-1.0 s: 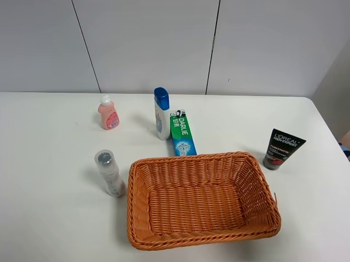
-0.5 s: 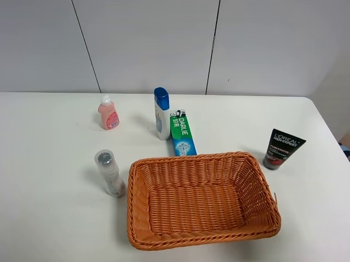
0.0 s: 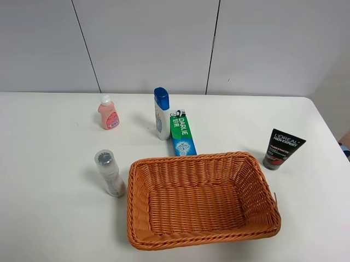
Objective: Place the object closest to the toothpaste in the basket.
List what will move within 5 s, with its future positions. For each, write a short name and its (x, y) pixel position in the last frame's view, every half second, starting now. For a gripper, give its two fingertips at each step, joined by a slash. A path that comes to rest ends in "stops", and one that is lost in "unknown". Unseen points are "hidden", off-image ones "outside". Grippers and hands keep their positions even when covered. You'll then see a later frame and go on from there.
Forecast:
white shampoo bottle with blue cap: (162, 114) (162, 114) (162, 114) (162, 114) (162, 114) (162, 113) (164, 96) (178, 102) (190, 153) (196, 184) (182, 204)
black robot gripper: outside (236, 118)/(246, 103) (168, 128)/(166, 114) (156, 124)/(152, 112) (150, 124)/(146, 111) (146, 125)/(147, 112) (146, 109)/(155, 94) (157, 112)/(169, 94) (169, 143)/(180, 124) (173, 138)/(183, 118) outside

